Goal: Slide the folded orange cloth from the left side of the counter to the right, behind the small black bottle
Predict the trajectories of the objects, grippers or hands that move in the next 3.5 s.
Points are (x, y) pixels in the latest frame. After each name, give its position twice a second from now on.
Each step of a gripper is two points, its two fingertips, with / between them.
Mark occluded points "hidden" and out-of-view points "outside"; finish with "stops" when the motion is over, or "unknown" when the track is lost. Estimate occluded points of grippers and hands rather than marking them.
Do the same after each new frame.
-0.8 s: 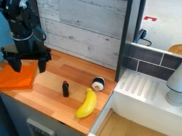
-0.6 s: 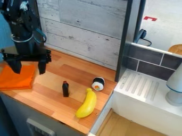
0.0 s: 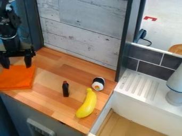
folded orange cloth: (16, 78) (16, 78) (16, 78) (17, 78) (29, 78) (50, 77) (61, 75) (65, 73)
black robot gripper: (7, 69)/(28, 68) (11, 73)/(30, 72) (5, 78)/(23, 75) (1, 83)/(18, 79) (13, 85)/(31, 82) (38, 83)/(55, 81) (55, 79)/(72, 77) (60, 78)/(76, 76)

